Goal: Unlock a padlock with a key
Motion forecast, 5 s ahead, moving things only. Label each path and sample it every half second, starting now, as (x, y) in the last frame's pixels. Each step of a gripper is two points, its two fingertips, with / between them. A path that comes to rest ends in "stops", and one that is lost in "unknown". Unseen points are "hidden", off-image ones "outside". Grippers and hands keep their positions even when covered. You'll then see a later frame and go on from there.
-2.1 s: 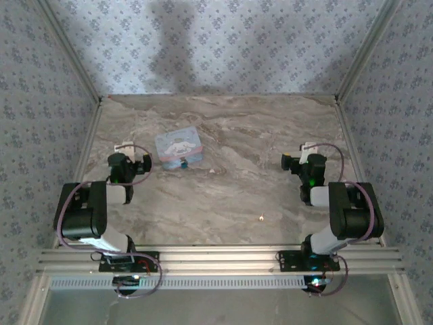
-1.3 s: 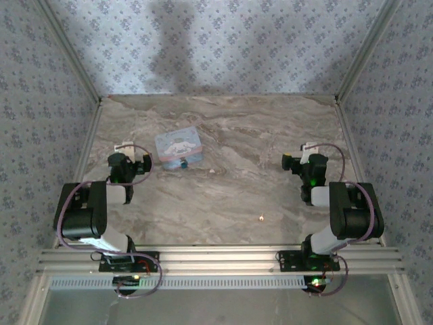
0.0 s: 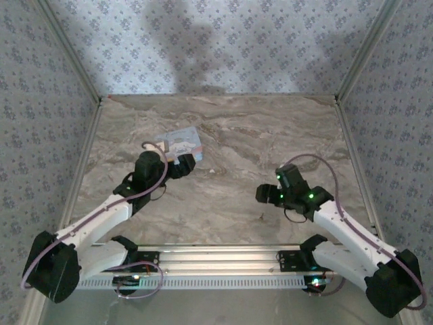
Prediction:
small metal key: (262, 217) hidden hidden hidden hidden hidden hidden (238, 166) (234, 165) (234, 163) (236, 166)
robot's left gripper: (172, 158)/(191, 153) (190, 161)/(209, 158) (191, 159)/(210, 156) (191, 159)/(210, 156) (191, 159)/(210, 156) (191, 160)/(209, 156) (198, 154)/(213, 150) (219, 152)/(229, 151) (229, 154)/(235, 154) (234, 156)/(236, 157) (233, 156)/(233, 156)
robot's right gripper: (259, 192)/(276, 195) (256, 213)/(269, 216) (255, 214)/(264, 217) (257, 216)/(262, 218) (259, 216)/(259, 217) (258, 210)/(259, 210) (247, 178)/(247, 178) (238, 167)/(238, 166) (235, 167)/(236, 166) (234, 165)/(235, 165) (247, 158)/(255, 153)

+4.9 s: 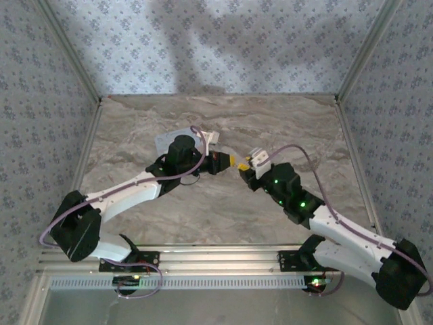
small metal key: (236, 166) (235, 166) (236, 164) (235, 163) (234, 162) (235, 162) (241, 162) (248, 164) (250, 168) (251, 170) (256, 172)
robot's left gripper: (234, 156)/(234, 156) (233, 155)/(233, 155) (234, 154)/(234, 154) (234, 154)/(234, 154) (234, 154)/(235, 154) (230, 152)/(237, 154) (199, 136)/(217, 137) (173, 129)/(196, 126) (184, 132)/(203, 131) (194, 136)/(211, 138) (198, 138)/(215, 142)
robot's right gripper: (240, 163)/(246, 158) (245, 163)/(251, 157) (235, 168)/(239, 163) (232, 164)/(234, 162) (233, 164)/(234, 163) (234, 164)/(235, 164) (244, 161)/(244, 161) (251, 165)/(251, 165) (252, 169)/(253, 169) (253, 171)/(253, 171) (256, 174)/(256, 174)

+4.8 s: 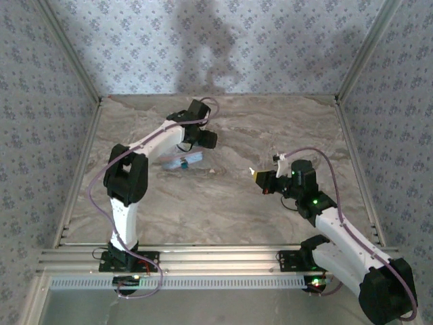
small metal key: (252, 171) (262, 174) (269, 174) (273, 172) (277, 170) (278, 168) (276, 167) (267, 166) (250, 164) (232, 162) (222, 161)
light blue cartoon tin box: (179, 148) (179, 148) (183, 150) (196, 154) (208, 159) (216, 162) stops
small blue padlock: (184, 165) (184, 165) (187, 166) (195, 171) (202, 176) (208, 179) (209, 180) (210, 181) hidden hidden hidden
robot's left gripper: (194, 137)/(212, 140) (200, 140)/(218, 144) (202, 142)/(220, 146) (211, 152)/(229, 158) (226, 162)/(244, 168) (236, 168)/(253, 174) (219, 156)/(238, 160) (194, 173)/(212, 175) (198, 175)/(213, 178) (201, 176)/(216, 179) (206, 174)/(218, 177)
robot's right gripper: (254, 172)/(254, 172) (265, 174)/(265, 174) (269, 174)/(270, 174) (276, 172)/(276, 172) (280, 169)/(281, 169) (281, 169)/(281, 169) (280, 169)/(281, 169) (260, 169)/(260, 169) (227, 158)/(227, 158) (223, 161)/(223, 161) (223, 162)/(223, 162)

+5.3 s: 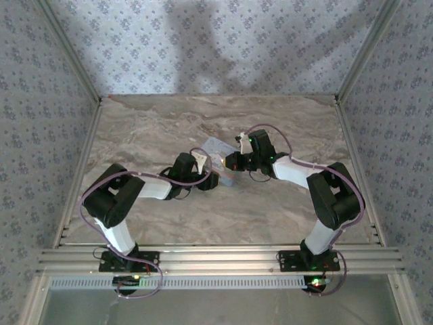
small metal key: (222, 160) (222, 160) (223, 161) (227, 164) (227, 173) (228, 182) (228, 183) (227, 178) stops
robot's left gripper: (210, 174)/(219, 176) (214, 176)/(220, 177) (215, 176)/(219, 176) (215, 176)/(219, 175) (219, 173)/(222, 172) (220, 173)/(224, 172) stops
robot's right gripper: (223, 161)/(223, 162) (223, 162)/(223, 162) (222, 162)/(223, 162) (233, 170)/(233, 170) (232, 189)/(233, 189) (230, 186)/(230, 186) (230, 185)/(230, 184) stops

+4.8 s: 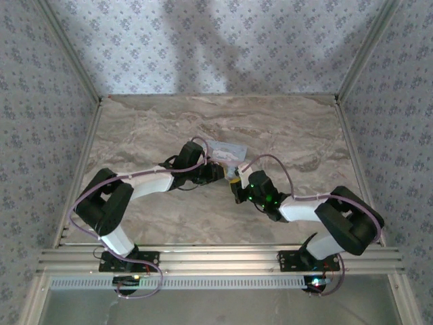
robot's right gripper: (231, 181)/(231, 181) (230, 181)/(231, 181) (230, 180)/(230, 180) (229, 179)/(229, 179) (228, 178)/(228, 178) (227, 177)/(227, 177) (228, 176)/(228, 176) (227, 175)/(228, 175) (227, 173)/(227, 173) (227, 173)/(228, 173) (226, 182)/(227, 182)

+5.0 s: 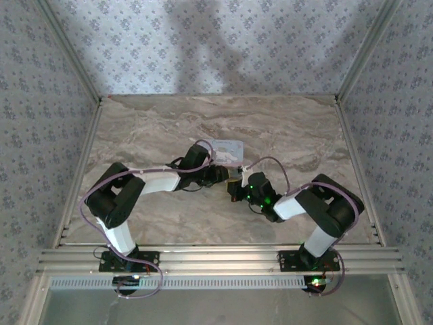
robot's left gripper: (224, 177)/(230, 174) (215, 178)/(227, 172) (211, 180)/(217, 172) (212, 181)/(217, 174) (215, 179)/(218, 175) (217, 177)/(218, 175) stops
robot's right gripper: (226, 182)/(227, 182) (225, 184)/(225, 184) (221, 184)/(222, 184) (219, 184)/(220, 184) (218, 183)/(219, 183) (218, 182)/(218, 182) (223, 176)/(229, 179) (231, 174)/(251, 163) (223, 197)/(233, 173) (222, 194)/(227, 178) (221, 184)/(223, 178)

